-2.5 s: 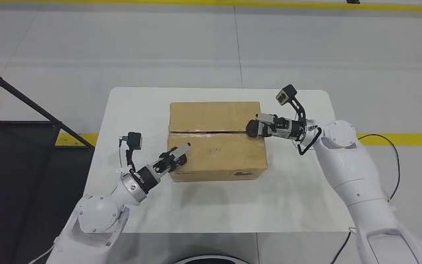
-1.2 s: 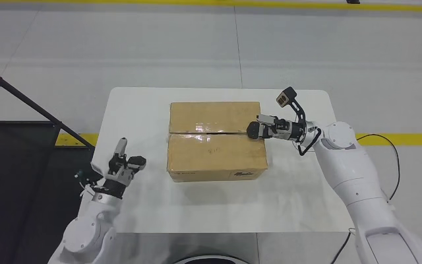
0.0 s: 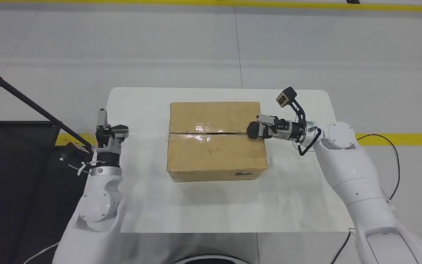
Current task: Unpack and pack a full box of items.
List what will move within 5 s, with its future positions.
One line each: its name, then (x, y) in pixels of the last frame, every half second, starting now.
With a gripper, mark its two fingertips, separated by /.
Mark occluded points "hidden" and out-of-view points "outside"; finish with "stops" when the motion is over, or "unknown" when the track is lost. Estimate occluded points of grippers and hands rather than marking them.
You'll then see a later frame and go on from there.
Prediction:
robot's left gripper: (121, 128)/(101, 110) (117, 109)/(99, 92) (135, 97)/(126, 79) (172, 88)/(179, 70) (199, 90)/(217, 76) (218, 98)/(241, 86) (229, 101)/(254, 88) (242, 103)/(270, 92) (246, 104)/(275, 93) (251, 103)/(281, 93) (198, 90)/(216, 74)
robot's right gripper: (258, 116)/(247, 130) (255, 116)/(245, 130) (262, 112)/(250, 129) (276, 113)/(260, 127) (302, 124)/(279, 133) (309, 129)/(285, 138) (316, 134)/(290, 143) (325, 142)/(297, 149) (326, 146)/(298, 152) (328, 147)/(299, 153) (303, 125)/(279, 133)

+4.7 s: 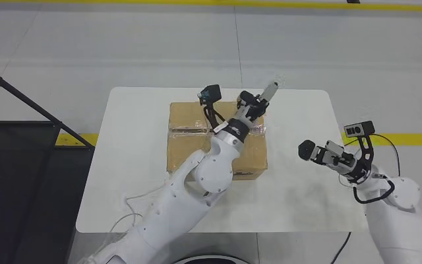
robot's left gripper: (248, 96)/(277, 84) (159, 106)/(164, 92) (140, 137)/(140, 123) stops
robot's right gripper: (328, 143)/(298, 146) (284, 112)/(267, 126) (252, 106)/(246, 124) (235, 109)/(235, 128) (197, 114)/(207, 132) (170, 118)/(185, 133) (180, 120)/(194, 131) (224, 116)/(233, 130) (261, 112)/(260, 129) (268, 115)/(264, 132) (304, 116)/(292, 130)

